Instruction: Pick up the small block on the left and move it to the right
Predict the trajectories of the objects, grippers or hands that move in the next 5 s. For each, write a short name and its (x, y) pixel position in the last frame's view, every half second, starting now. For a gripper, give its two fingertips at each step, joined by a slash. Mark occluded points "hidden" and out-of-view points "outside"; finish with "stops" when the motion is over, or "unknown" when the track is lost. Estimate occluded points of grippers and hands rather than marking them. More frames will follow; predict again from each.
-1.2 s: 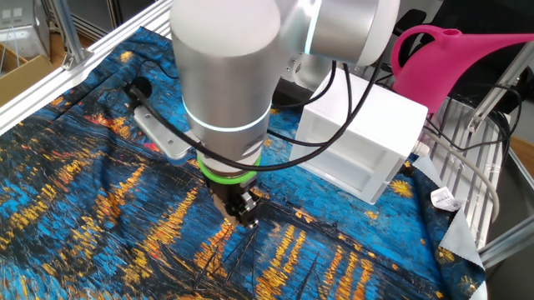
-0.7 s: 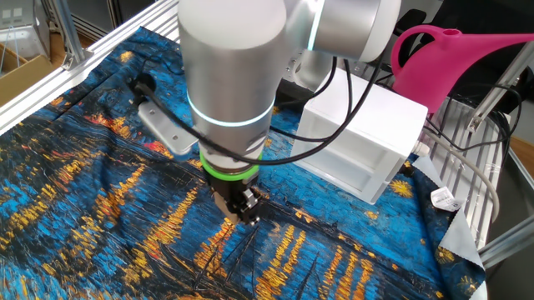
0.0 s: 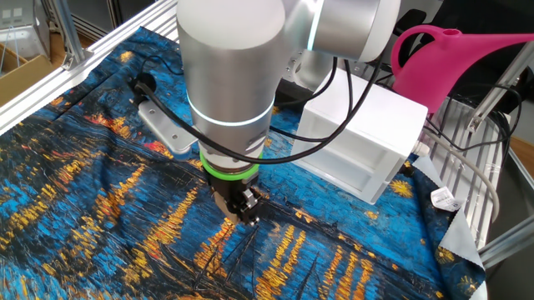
small brown block: (232, 208) (236, 235) stops
gripper: (242, 218)/(223, 197) (244, 217)/(224, 195) (251, 222)/(218, 186) (248, 220)/(220, 190) (247, 220)/(222, 191) (246, 216)/(215, 180) (225, 210)/(199, 182) (201, 207)/(175, 182) (182, 203)/(156, 180) (173, 201)/(146, 179) (170, 198)/(142, 178)

